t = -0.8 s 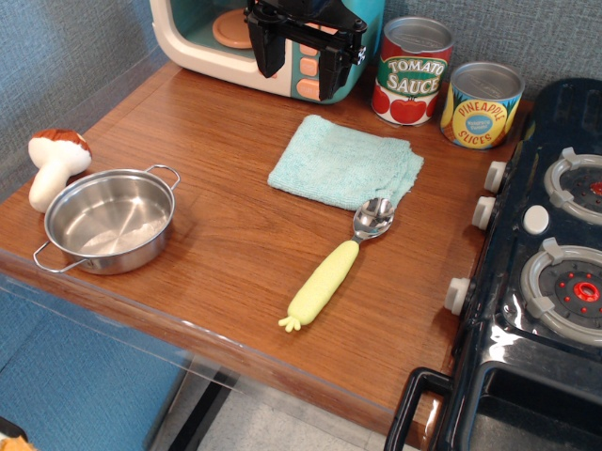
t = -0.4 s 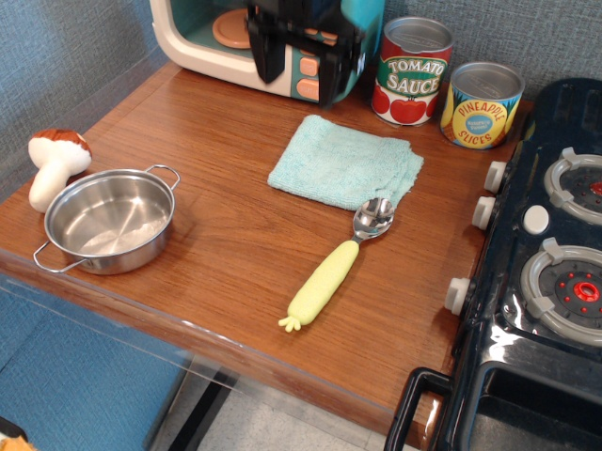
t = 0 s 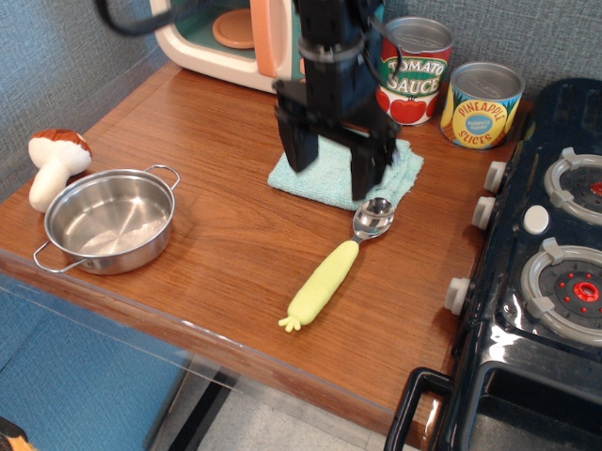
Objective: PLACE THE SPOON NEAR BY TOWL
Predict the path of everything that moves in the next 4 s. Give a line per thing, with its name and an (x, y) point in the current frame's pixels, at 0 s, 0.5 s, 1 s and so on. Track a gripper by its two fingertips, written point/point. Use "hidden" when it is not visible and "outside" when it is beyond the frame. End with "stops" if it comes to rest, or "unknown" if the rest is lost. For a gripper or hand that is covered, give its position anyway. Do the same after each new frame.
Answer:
spoon with yellow-green handle: (337, 264) (337, 264) (337, 267) (342, 254) (308, 175) (265, 140) (231, 138) (222, 138) (221, 142)
black robot gripper: (300, 170)/(361, 198) (290, 263)/(352, 301) (288, 298)/(339, 332) (291, 291)/(328, 315) (259, 211)/(292, 228) (220, 171)/(250, 185) (190, 166)/(218, 179) (174, 162)/(215, 177) (164, 146)/(219, 166)

